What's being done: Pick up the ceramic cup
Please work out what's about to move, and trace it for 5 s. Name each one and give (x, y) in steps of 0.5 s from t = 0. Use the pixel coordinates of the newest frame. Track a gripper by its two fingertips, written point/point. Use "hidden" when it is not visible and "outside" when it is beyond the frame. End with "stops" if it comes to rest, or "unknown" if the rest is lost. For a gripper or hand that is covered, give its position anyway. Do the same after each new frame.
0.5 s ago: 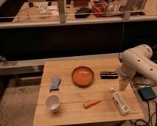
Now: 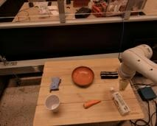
robot's right gripper: (121, 91)/(117, 73) (121, 91)/(117, 73) (121, 91)/(117, 73) (116, 91)/(111, 73) (112, 91)/(106, 72) (106, 91)/(98, 72) (101, 91)/(90, 73) (95, 90)/(83, 73) (88, 90)/(74, 74) (83, 90)/(67, 75) (80, 89)/(63, 76)

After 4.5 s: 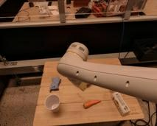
robot's right gripper: (83, 90)/(67, 75) (80, 89)/(63, 76) (78, 88)/(60, 77) (76, 87)/(58, 77) (75, 87)/(56, 79) (74, 87)/(55, 81) (74, 87)/(55, 83) (75, 88)/(56, 85) (75, 90)/(56, 87) (75, 91)/(56, 89) (75, 92)/(57, 91)

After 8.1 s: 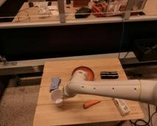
white ceramic cup: (58, 97) (57, 94) (56, 92) stops
robot's right gripper: (63, 99)/(62, 99) (63, 95)/(61, 95) (63, 93)/(62, 93) stops

